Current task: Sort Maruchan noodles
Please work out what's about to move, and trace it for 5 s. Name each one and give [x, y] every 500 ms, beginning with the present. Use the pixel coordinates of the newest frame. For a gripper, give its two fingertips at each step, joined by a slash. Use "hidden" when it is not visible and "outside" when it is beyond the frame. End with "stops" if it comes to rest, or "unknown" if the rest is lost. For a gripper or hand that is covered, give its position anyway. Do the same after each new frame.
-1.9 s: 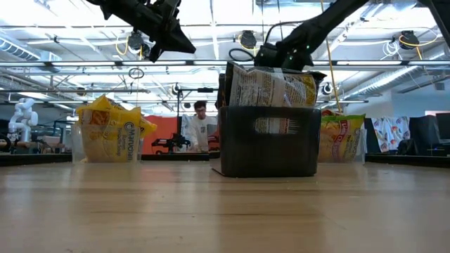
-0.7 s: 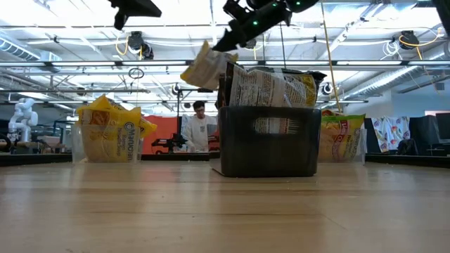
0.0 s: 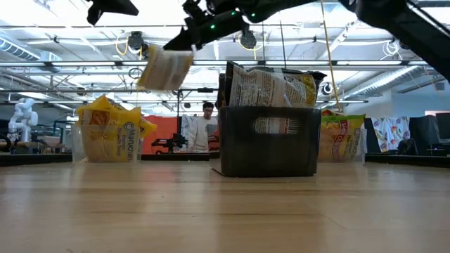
yellow Maruchan noodle packet: [166, 68] [180, 117] [191, 155] stops
robot's left gripper: [140, 16]/[140, 15] [133, 8]/[134, 7] [143, 23]/[144, 22] [166, 50]/[166, 50] [184, 72]/[185, 71] [193, 107]/[196, 105] [190, 127]/[193, 125] [212, 112]/[215, 109] [202, 121]/[205, 119] [227, 115]/[230, 112] [210, 128]/[214, 126]
robot's right gripper: [165, 47]/[165, 47] [154, 52]/[154, 52] [173, 42]/[173, 42] [217, 18]/[217, 18] outside outside stops

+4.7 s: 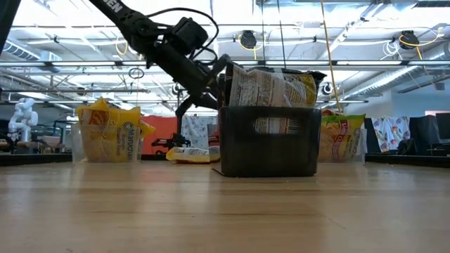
yellow Maruchan noodle packet: [191, 155] [191, 155] [191, 155] [192, 155] [192, 155] [192, 155] [194, 154] [195, 153] [198, 145] [195, 130] [182, 142]
robot's left gripper: [228, 112]/[231, 109] [199, 134]/[203, 133] [195, 135]/[198, 134] [197, 135]/[199, 133] [185, 140]/[192, 137] [184, 156]/[192, 154] [186, 158]/[192, 156] [191, 156]/[191, 156] [197, 132]/[197, 132] [193, 109]/[193, 109] [185, 91]/[185, 91]

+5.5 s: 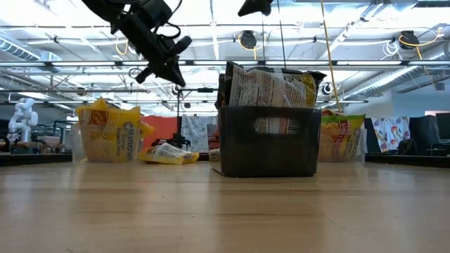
yellow Maruchan noodle packet: [169, 154] [169, 154] [169, 154] [169, 154] [169, 154] [169, 154] [169, 154] [171, 155] [174, 147] [179, 128] [166, 107]
robot's left gripper: [185, 86]/[185, 86] [185, 91]/[188, 88] [168, 108]/[174, 104] [174, 137]/[180, 134] [163, 137]/[170, 135] [161, 140]/[167, 138] [164, 146]/[171, 144] [166, 152]/[173, 150] [173, 149]/[174, 149] [180, 119]/[180, 119] [168, 94]/[168, 94]
robot's right gripper: [240, 14]/[240, 14] [237, 15]/[237, 15] [240, 4]/[240, 4] outside stops

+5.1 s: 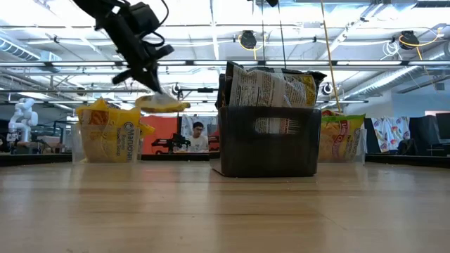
yellow Maruchan noodle packet: [162, 103] [128, 100] [112, 104] [108, 108] [112, 113] [116, 118] stops
robot's left gripper: [162, 94]/[162, 94] [132, 91]/[132, 91] [112, 97]/[112, 97] [112, 105]/[114, 105] [123, 109]/[125, 109] [127, 102]/[130, 101] [126, 48]/[128, 46] [105, 21]/[107, 19] [100, 26]/[101, 22] [113, 38]/[113, 33] [137, 57]/[137, 54]
robot's right gripper: outside outside outside outside outside outside outside outside [307, 17]/[307, 17] [312, 38]/[312, 38] [303, 29]/[303, 29]

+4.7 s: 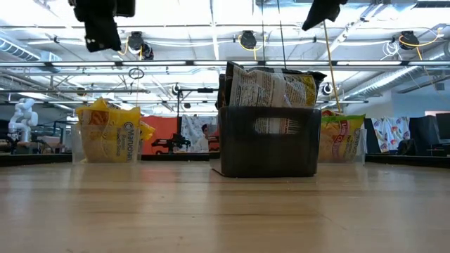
black basket of dark noodle packets: [268, 141] [268, 141] [268, 141] [268, 141] [268, 141] [257, 141] [240, 141] stops
robot's left gripper: [118, 50]/[118, 45] [157, 60]/[157, 60] [180, 90]/[180, 90] [192, 119]/[193, 119] [205, 129]/[205, 128] [206, 130]/[207, 129] [205, 130]/[206, 130] [194, 111]/[195, 110] [112, 99]/[113, 99] [71, 121]/[72, 121] [46, 129]/[46, 129]
robot's right gripper: [305, 31]/[305, 31] [310, 47]/[310, 47] [320, 87]/[320, 87] [322, 108]/[322, 108] [317, 115]/[317, 115] [298, 134]/[298, 134] [282, 132]/[282, 132] [281, 107]/[281, 107] [278, 59]/[278, 59] [287, 30]/[287, 30] [295, 15]/[295, 15]

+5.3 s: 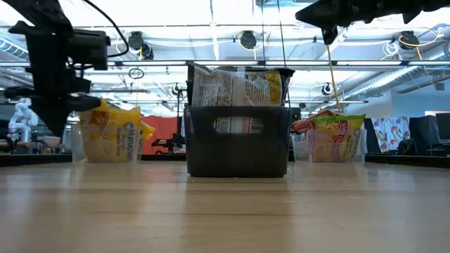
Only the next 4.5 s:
yellow Maruchan noodle packet: [117, 119] [126, 119] [133, 120] stops
clear bin of yellow noodle packets: [107, 143] [118, 143] [126, 143] stops
robot's left gripper: [56, 136]/[57, 136] [89, 132]/[89, 132] [103, 127]/[104, 127] [90, 74]/[91, 73] [78, 51]/[78, 50] [60, 32]/[60, 31] [54, 34]/[54, 34] [81, 33]/[81, 32] [110, 51]/[110, 50] [116, 66]/[116, 66]
robot's right gripper: [295, 15]/[295, 15] [295, 15]/[295, 15] [295, 19]/[295, 19] [311, 19]/[311, 19] [333, 28]/[333, 28] [359, 19]/[359, 19] [379, 26]/[379, 26] [368, 32]/[368, 32] [344, 53]/[344, 53] [344, 57]/[344, 57]

